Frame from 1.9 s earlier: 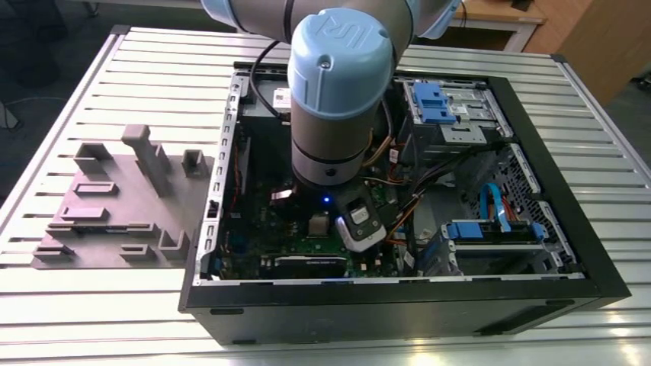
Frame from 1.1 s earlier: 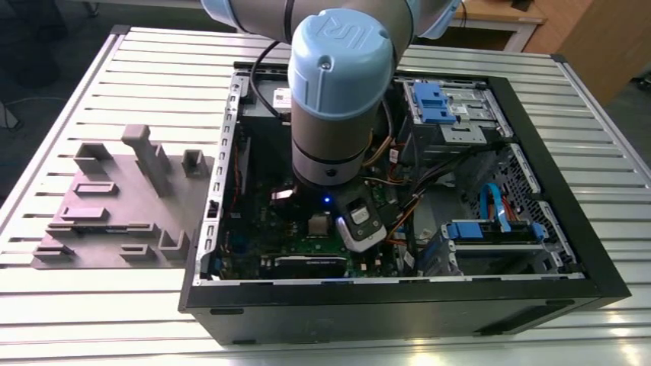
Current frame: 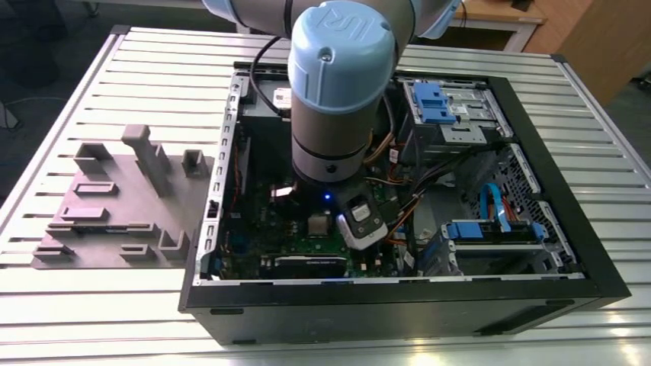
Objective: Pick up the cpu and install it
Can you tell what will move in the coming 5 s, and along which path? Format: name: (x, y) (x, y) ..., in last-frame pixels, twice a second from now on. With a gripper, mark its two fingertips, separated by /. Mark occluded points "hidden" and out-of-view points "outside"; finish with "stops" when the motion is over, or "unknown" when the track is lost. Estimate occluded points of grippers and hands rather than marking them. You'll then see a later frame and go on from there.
gripper: (336, 230)/(311, 230) (336, 228)/(312, 229) (336, 228)/(312, 229) (332, 228)/(316, 229) (326, 229)/(322, 229) stops

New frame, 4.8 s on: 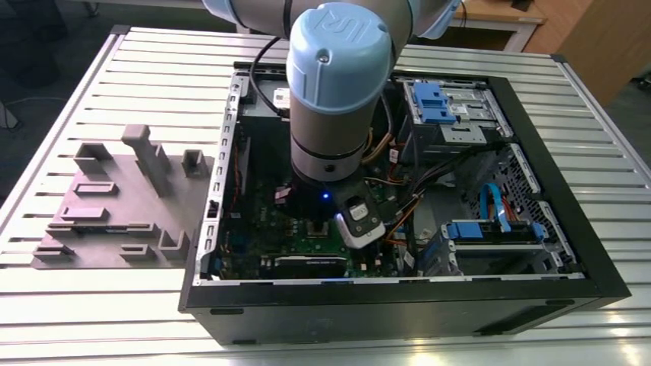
gripper: (323, 229)/(323, 229) (323, 228)/(323, 228) (323, 226)/(323, 226) (324, 224)/(324, 224) (324, 223)/(324, 223) (324, 223)/(324, 223) (324, 223)/(324, 223) (324, 223)/(324, 223) (326, 223)/(326, 223) (330, 223)/(330, 223) (335, 223)/(335, 223)

